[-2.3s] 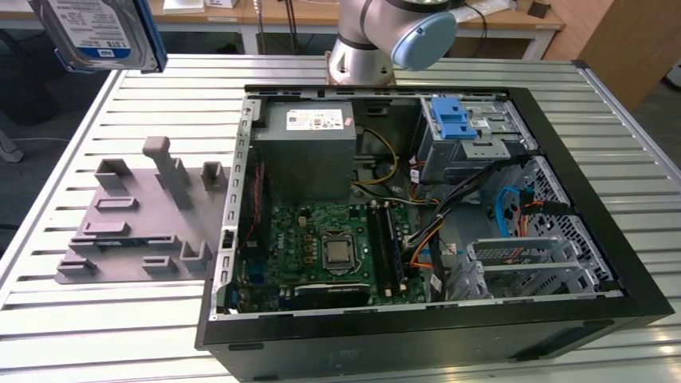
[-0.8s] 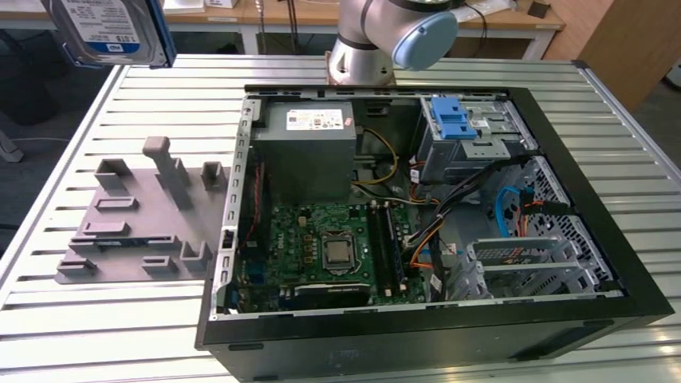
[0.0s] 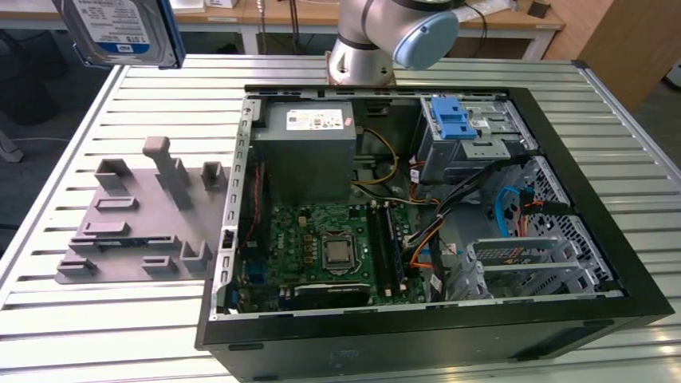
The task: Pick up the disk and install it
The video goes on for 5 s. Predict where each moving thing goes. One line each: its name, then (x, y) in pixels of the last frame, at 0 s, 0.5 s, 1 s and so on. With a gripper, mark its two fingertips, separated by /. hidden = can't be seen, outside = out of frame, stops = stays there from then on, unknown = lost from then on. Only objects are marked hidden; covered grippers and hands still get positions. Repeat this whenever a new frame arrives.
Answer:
hard disk in blue caddy: (114, 3) (121, 4) (135, 6) (142, 9) (146, 12) (150, 13) (153, 14) (157, 15) (163, 17) (170, 19) (179, 19)

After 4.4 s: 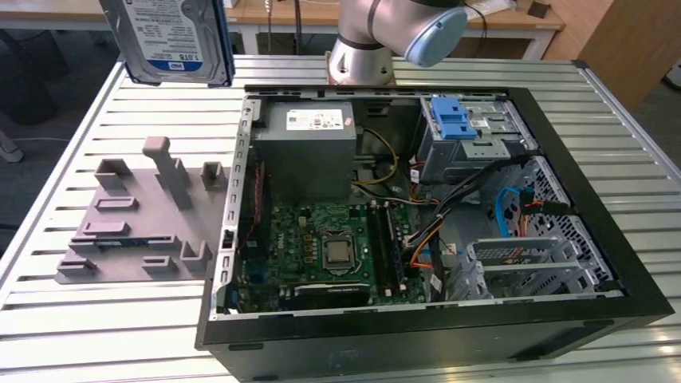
hard disk in blue caddy: (168, 19) (177, 19) (189, 20) (202, 20) (215, 23) (228, 25) (240, 27) (253, 29) (266, 35) (276, 44) (284, 50)
gripper: outside outside outside outside outside outside outside outside outside/(225, 1) outside/(232, 13) (247, 5)/(243, 20)

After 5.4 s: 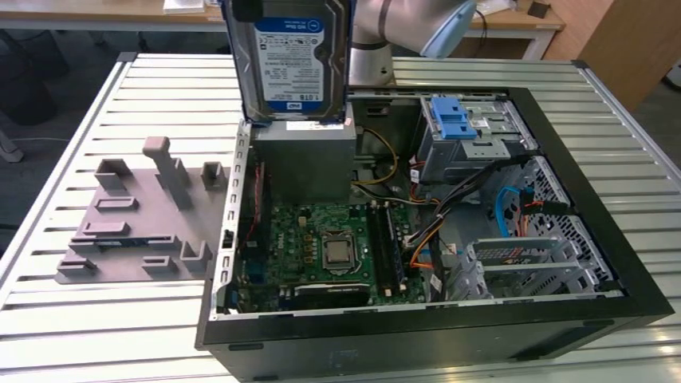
hard disk in blue caddy: (291, 54) (303, 57) (318, 59) (334, 62) (342, 67) (346, 70) (350, 75) (354, 82) (360, 90) (366, 97) (373, 100)
gripper: (256, 11)/(252, 25) (269, 15)/(266, 30) (284, 19)/(282, 34) (299, 23)/(298, 38) (305, 28)/(304, 44) (309, 33)/(308, 49) (312, 37)/(312, 54) (315, 43)/(315, 60) (319, 51)/(319, 69) (329, 60)/(330, 79) (335, 62)/(336, 81)

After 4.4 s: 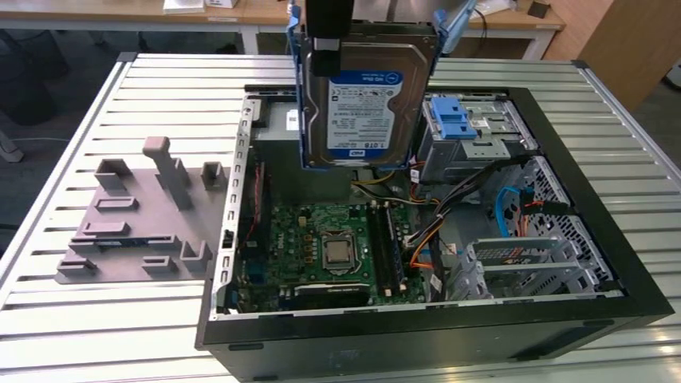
hard disk in blue caddy: (365, 97) (371, 99) (378, 101) (384, 104) (390, 106) (397, 109) (404, 113) (411, 116) (421, 123) (432, 131) (443, 138)
gripper: (327, 59)/(328, 77) (334, 61)/(335, 80) (339, 63)/(340, 82) (344, 64)/(345, 84) (350, 66)/(352, 85) (358, 67)/(360, 87) (365, 69)/(368, 89) (369, 76)/(372, 96) (372, 81)/(376, 102) (380, 85)/(384, 106) (390, 96)/(395, 118)

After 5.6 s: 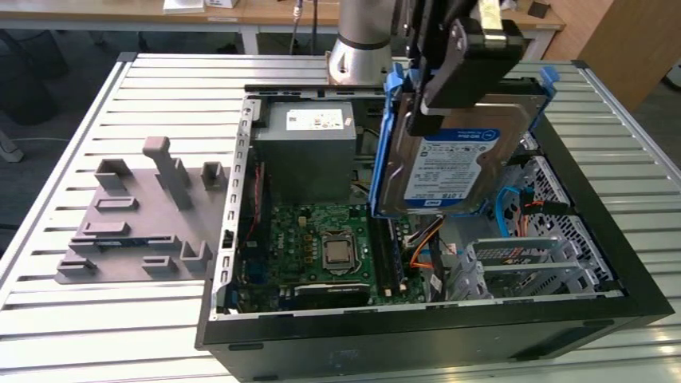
hard disk in blue caddy: (455, 147) (461, 148) (466, 149) (468, 150) (471, 152) (478, 155) (484, 165) (488, 172) (491, 176) (497, 176) (504, 176)
gripper: (412, 108)/(418, 131) (421, 110)/(428, 134) (424, 111)/(431, 135) (425, 112)/(432, 136) (427, 113)/(434, 137) (436, 117)/(443, 140) (444, 128)/(453, 153) (446, 136)/(454, 161) (449, 139)/(458, 164) (457, 140)/(465, 165) (466, 140)/(476, 165)

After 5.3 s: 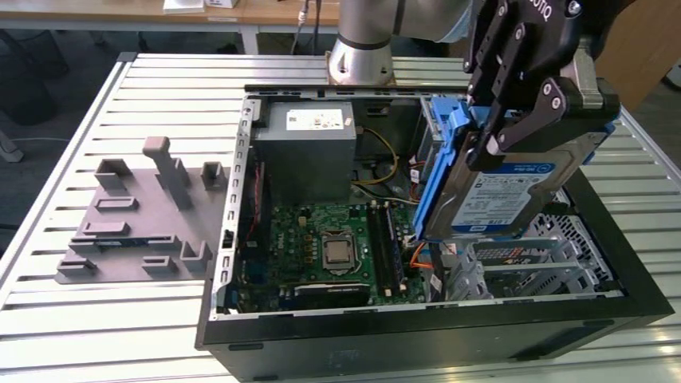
hard disk in blue caddy: (509, 177) (515, 176) (521, 176) (527, 176) (533, 177) (538, 179) (544, 186) (550, 191) (556, 196) (562, 197) (566, 199)
gripper: (471, 140)/(480, 165) (475, 140)/(485, 165) (482, 140)/(493, 165) (490, 140)/(501, 165) (497, 141)/(508, 166) (505, 145)/(517, 170) (509, 151)/(521, 177) (516, 158)/(529, 184) (525, 164)/(538, 189) (532, 164)/(545, 190) (537, 166)/(551, 192)

